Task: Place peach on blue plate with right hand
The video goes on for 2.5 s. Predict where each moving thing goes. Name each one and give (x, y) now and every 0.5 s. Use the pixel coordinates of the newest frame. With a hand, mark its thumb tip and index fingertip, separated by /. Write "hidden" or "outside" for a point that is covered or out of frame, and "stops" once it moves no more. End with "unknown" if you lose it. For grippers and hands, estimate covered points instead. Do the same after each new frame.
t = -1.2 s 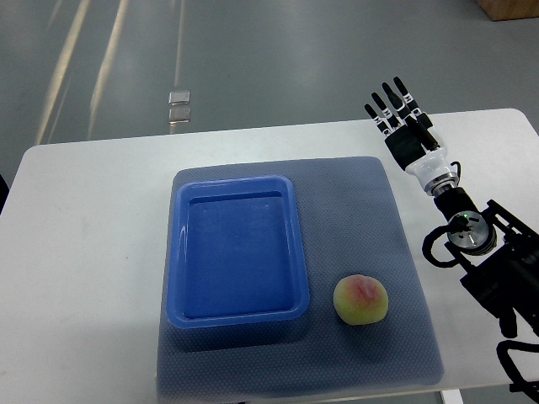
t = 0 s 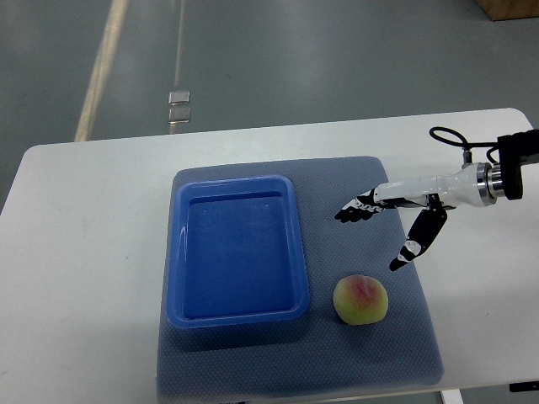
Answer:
yellow-red peach: (360, 300) (361, 302) (362, 303) (353, 230) (261, 205) (225, 232)
black and white robot hand: (392, 268)/(338, 218) (381, 302)/(335, 257) (366, 323)/(332, 287) (355, 249)/(327, 216) (259, 223)/(233, 192) (228, 254)/(195, 214)

